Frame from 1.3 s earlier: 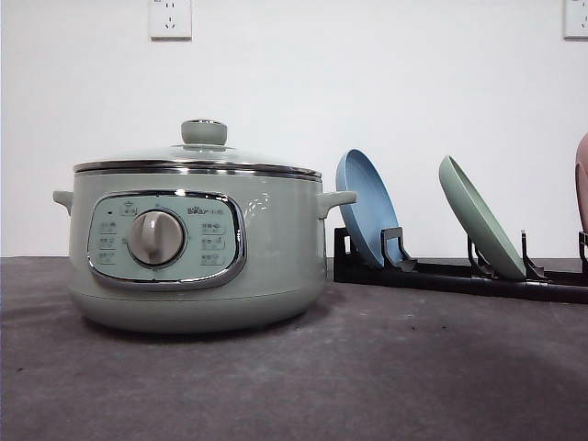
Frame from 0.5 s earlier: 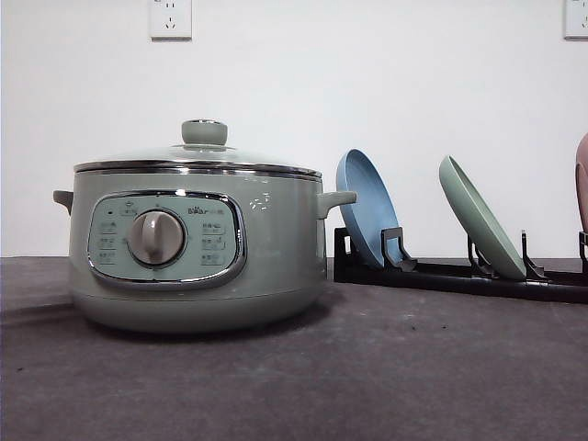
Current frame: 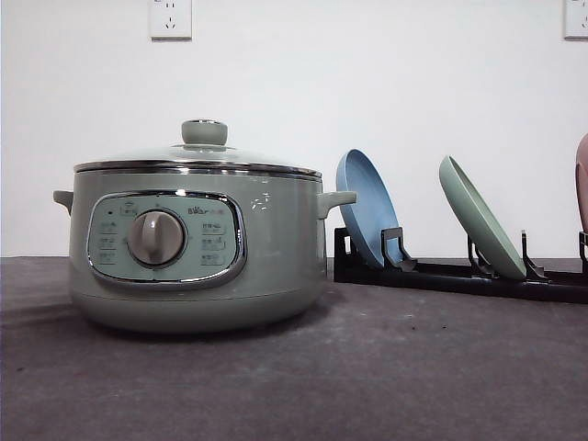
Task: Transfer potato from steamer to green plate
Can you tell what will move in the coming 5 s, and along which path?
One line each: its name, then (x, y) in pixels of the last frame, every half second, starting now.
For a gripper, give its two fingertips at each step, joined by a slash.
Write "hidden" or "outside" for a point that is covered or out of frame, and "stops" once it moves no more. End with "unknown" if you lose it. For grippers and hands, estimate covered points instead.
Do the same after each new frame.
green plate: (481, 219) (481, 219) (481, 219) (481, 219) (481, 219) (481, 219) (481, 219) (475, 175) (474, 112) (513, 25) (535, 77)
right gripper: outside outside outside (478, 0)/(534, 28) (424, 76)/(489, 118) (426, 123)/(471, 147) (433, 163)/(455, 168) (436, 118)/(452, 115) (435, 71)/(450, 66) outside outside

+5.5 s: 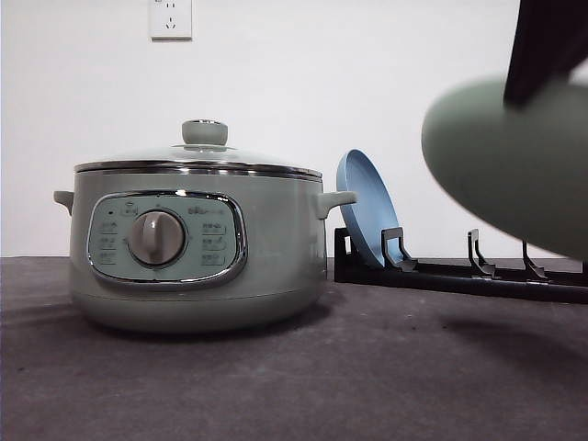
green plate: (537, 167) (522, 268) (517, 326) (514, 361) stops
left gripper: outside outside outside outside outside outside outside outside (175, 131)/(243, 117) (179, 136)/(236, 124) (185, 143)/(225, 136)
right gripper: (511, 107)/(526, 100) (475, 251)/(490, 243) (450, 334)/(468, 318) (414, 300)/(454, 296) (361, 70)/(452, 119) outside outside outside outside outside outside

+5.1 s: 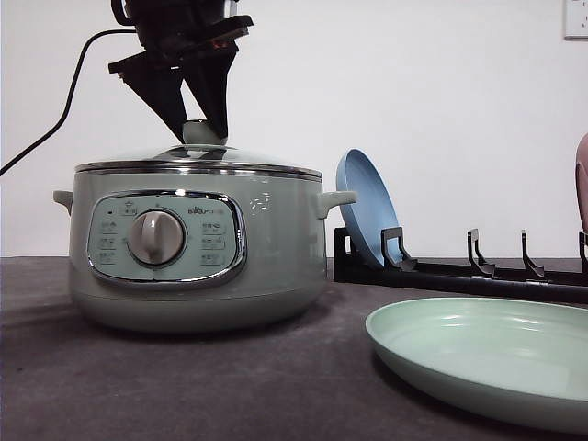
glass steamer lid: (198, 155) (190, 118) (143, 55) (88, 31) (46, 33) (34, 37) (28, 39) stops
left gripper: (187, 144)/(223, 139) (178, 98)/(219, 94) outside outside outside outside outside outside outside outside outside
right gripper: outside outside outside outside outside outside (372, 0)/(433, 30) (292, 26)/(357, 66) (208, 77)/(277, 117) (201, 139)/(263, 157) (200, 190)/(259, 199)

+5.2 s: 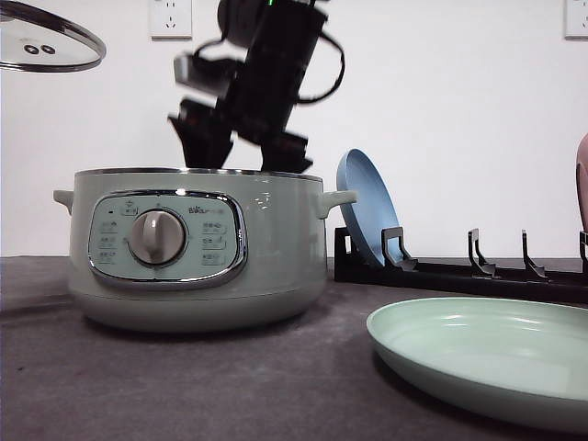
glass steamer lid: (28, 37) (28, 37) (28, 37) (28, 37) (30, 37) (32, 37) (33, 37) (34, 37) (37, 36) stops
brown potato: hidden hidden (222, 172) (251, 79) hidden hidden hidden (556, 142) (544, 263) (528, 320) (529, 333)
right gripper: (200, 208)/(259, 216) (200, 231)/(248, 236) (206, 198)/(234, 195) (231, 79)/(261, 73) outside outside outside (529, 153)/(569, 140) (512, 273)/(554, 257) (492, 332)/(535, 315) (492, 345)/(537, 326)

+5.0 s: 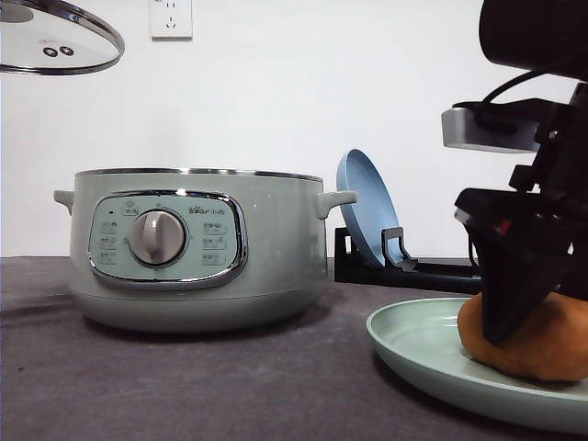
glass steamer lid: (41, 36) (41, 36) (45, 35) (75, 28) (127, 17) (138, 19) (151, 47) (185, 97) (195, 123) (201, 135) (204, 145)
left gripper: outside outside outside outside outside outside outside (173, 66)/(216, 63) (183, 96)/(226, 92) (189, 113)/(230, 109) (191, 130)/(231, 125)
right gripper: (492, 345)/(537, 326) (479, 147)/(567, 160) outside outside outside outside outside outside outside outside outside

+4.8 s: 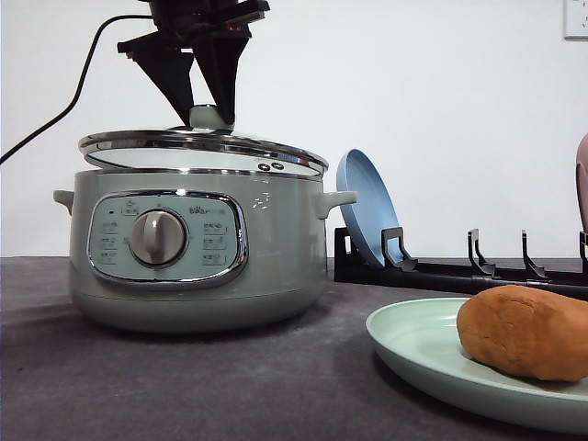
left gripper: (191, 129)/(231, 125) (191, 130)/(231, 126) (191, 130)/(231, 126) (191, 130)/(230, 126) (184, 129)/(224, 125) (186, 129)/(226, 124) (187, 141)/(225, 136) (187, 141)/(224, 137) (185, 143)/(239, 135) (183, 141)/(252, 128) outside

